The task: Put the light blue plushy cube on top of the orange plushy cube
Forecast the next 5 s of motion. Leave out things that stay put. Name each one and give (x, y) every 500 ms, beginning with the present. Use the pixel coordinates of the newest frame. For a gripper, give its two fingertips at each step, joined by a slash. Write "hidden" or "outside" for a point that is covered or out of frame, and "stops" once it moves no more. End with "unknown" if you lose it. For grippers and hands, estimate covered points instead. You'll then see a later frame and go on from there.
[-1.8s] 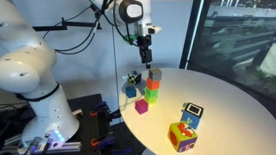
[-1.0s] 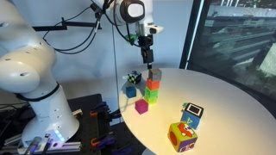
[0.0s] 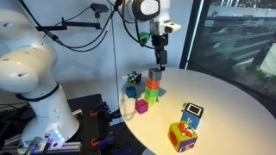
gripper: (162, 71)/(159, 64) (171, 75)/(168, 68) (178, 83)/(175, 75) (185, 90)/(179, 81) (193, 93)/(183, 85) (192, 93)/(183, 85) (192, 95)/(183, 87) (196, 101)/(186, 91) (198, 107)/(186, 97) (200, 110)/(187, 100) (202, 113)/(189, 103)

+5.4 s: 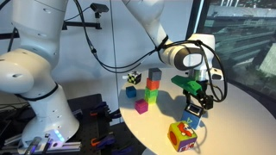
light blue plush cube: (192, 116) (193, 117) (194, 118) (195, 119) (196, 118) (198, 116) (199, 110) (199, 106) (194, 109) (191, 114) (189, 118)
gripper: (203, 114)/(189, 104) (204, 115)/(189, 105) (205, 116)/(190, 106) (202, 116)/(192, 109) (199, 114)/(197, 111) (203, 108)/(201, 106) (206, 101)/(204, 99) (203, 100)/(201, 99) (199, 103)/(197, 101) (196, 107)/(194, 105) (193, 112)/(192, 110)

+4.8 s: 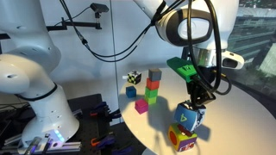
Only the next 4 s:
light blue plush cube: (190, 116) (188, 120) (187, 122) stops
gripper: (194, 110)/(193, 108) (192, 113)/(191, 111) (192, 116)/(190, 114) (193, 121)/(187, 111) (197, 122)/(186, 105) (196, 114)/(185, 98) (185, 105)/(174, 90) (177, 92)/(165, 79) (169, 82)/(157, 72)

